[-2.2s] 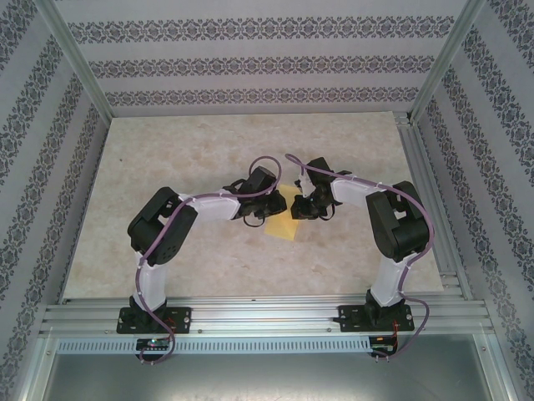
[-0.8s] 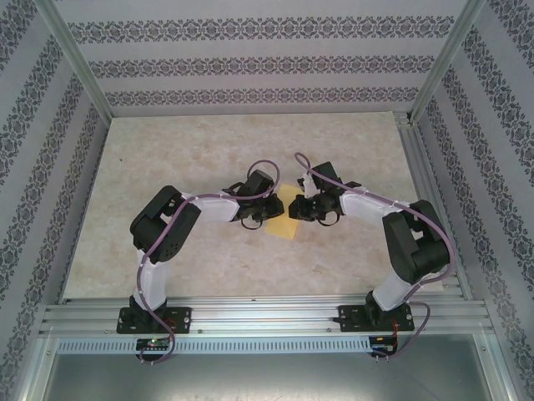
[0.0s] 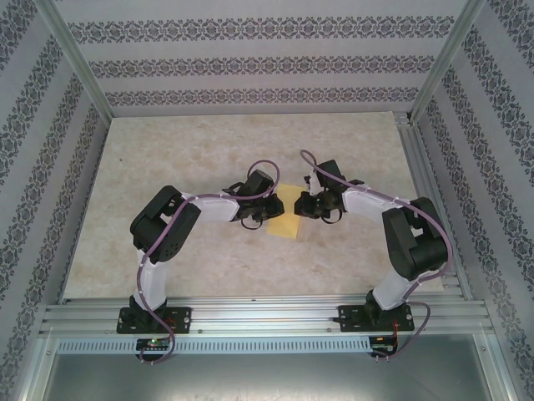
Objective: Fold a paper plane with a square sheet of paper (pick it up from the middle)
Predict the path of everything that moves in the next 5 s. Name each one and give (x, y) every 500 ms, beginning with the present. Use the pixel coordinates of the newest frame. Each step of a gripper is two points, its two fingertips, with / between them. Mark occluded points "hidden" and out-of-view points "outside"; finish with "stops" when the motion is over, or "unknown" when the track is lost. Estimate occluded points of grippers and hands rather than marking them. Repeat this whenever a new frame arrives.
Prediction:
robot's left gripper: (278, 213)/(281, 212) (278, 213)/(282, 212) (279, 213)/(282, 212) (280, 212)/(283, 211) (279, 211)/(283, 210) (275, 206)/(278, 204) (271, 201)/(276, 199) (271, 196)/(276, 194) (283, 215)/(287, 214) (283, 219)/(287, 217) (283, 220)/(287, 218)
robot's right gripper: (295, 213)/(297, 213) (286, 229)/(288, 230) (288, 231)/(289, 232) (290, 233)/(291, 234) (290, 233)/(291, 233) (290, 233)/(292, 233) (289, 233)/(292, 234) (296, 217)/(304, 220) (296, 223)/(304, 226) stops

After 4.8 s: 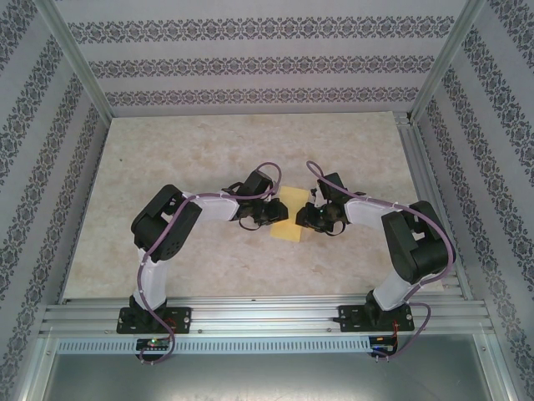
yellow folded paper: (290, 214) (290, 214) (289, 213) (297, 207) (309, 214) (313, 221) stops
robot's left gripper: (283, 220)/(287, 218) (283, 220)/(287, 218) (283, 220)/(287, 218) (280, 209)/(287, 206) (222, 189)/(231, 183) (189, 194)/(198, 186) (239, 204)/(246, 199) (261, 206)/(268, 203) (262, 205)/(269, 201) (266, 204)/(273, 201) (299, 212)/(309, 210)
robot's right gripper: (296, 224)/(303, 226) (298, 224)/(301, 226) (298, 223)/(300, 224) (303, 221)/(304, 221) (317, 203)/(319, 202) (273, 228)/(277, 223) (307, 226)/(309, 227) (299, 228)/(300, 229) (301, 228)/(302, 229) (299, 235)/(300, 236) (334, 223)/(341, 228)

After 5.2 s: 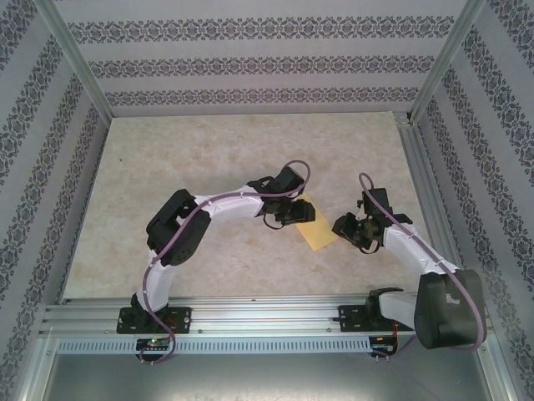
robot's left gripper: (299, 221)/(311, 219) (279, 228)/(294, 225) (275, 227)/(290, 223) (276, 225)/(290, 222) (277, 221)/(291, 218) (275, 219)/(289, 215) (278, 219)/(290, 216) (295, 234)/(308, 239) (311, 238)/(326, 250) (307, 237)/(320, 248) (312, 241)/(313, 243)
robot's right gripper: (335, 231)/(343, 236) (326, 217)/(335, 223) (318, 219)/(327, 224) (319, 217)/(328, 222) (316, 210)/(325, 215) (315, 228)/(324, 232) (314, 226)/(322, 231) (314, 216)/(320, 220) stops

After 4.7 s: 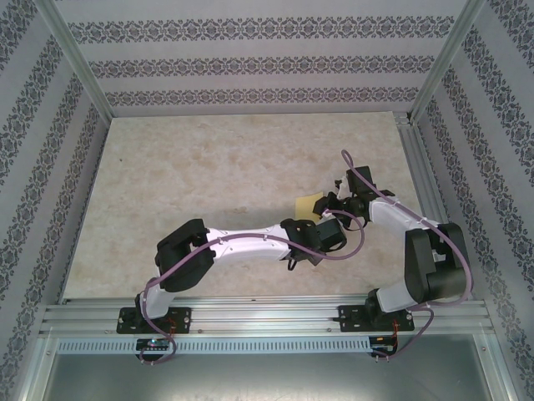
yellow folded paper: (310, 221) (311, 219) (313, 218) (315, 216) (317, 212) (317, 211) (318, 208) stops
robot's left gripper: (310, 240)/(316, 245) (306, 240)/(307, 241) (300, 229)/(300, 230) (311, 224)/(311, 224) (306, 213)/(307, 213) (304, 213)/(304, 213) stops
robot's right gripper: (313, 213)/(318, 217) (314, 210)/(321, 215) (323, 211)/(330, 216) (319, 222)/(323, 225) (316, 227)/(320, 229) (311, 223)/(313, 224) (308, 220)/(310, 222) (307, 221)/(309, 222) (306, 219)/(308, 220) (305, 221)/(307, 223) (307, 225)/(309, 227)

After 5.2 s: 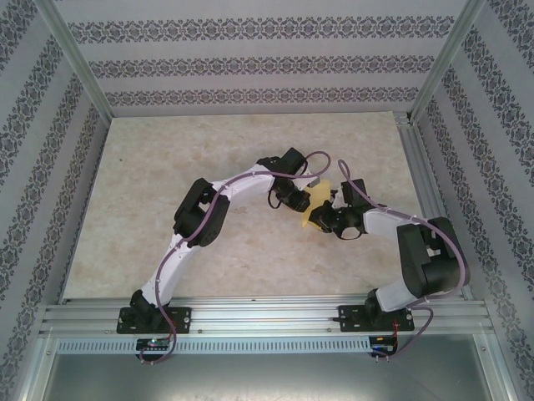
robot's right gripper: (307, 221)/(309, 223) (302, 223)/(303, 224) (302, 221)/(304, 223) (299, 224)/(301, 225) (305, 212)/(307, 214) (306, 219)/(307, 220) (308, 208)/(309, 209) (310, 213)/(311, 214) (316, 199)/(317, 200) (317, 209)/(318, 210) (322, 201)/(322, 201)

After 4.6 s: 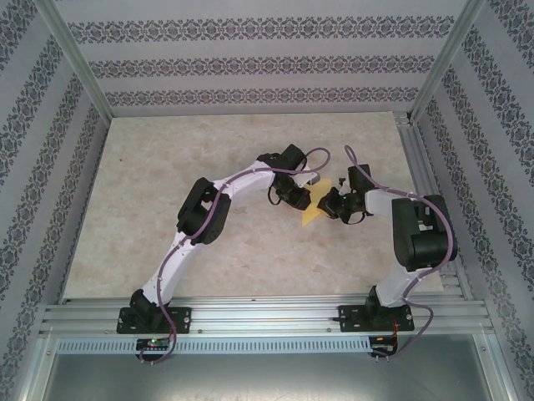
robot's left gripper: (304, 207)/(306, 208) (304, 207)/(306, 208) (304, 207)/(306, 208) (304, 207)/(306, 208) (304, 207)/(306, 208) (304, 207)/(306, 208) (304, 207)/(306, 208) (304, 206)/(308, 208) (289, 188)/(299, 190) (275, 192)/(286, 192) (275, 202)/(287, 203)
robot's right gripper: (318, 208)/(318, 209) (322, 205)/(322, 205) (325, 200)/(325, 201) (324, 205)/(324, 205) (327, 195)/(327, 195) (326, 202)/(326, 202) (321, 206)/(322, 207) (319, 211)/(319, 212) (313, 206)/(314, 207) (307, 204)/(308, 205) (307, 199)/(307, 200)

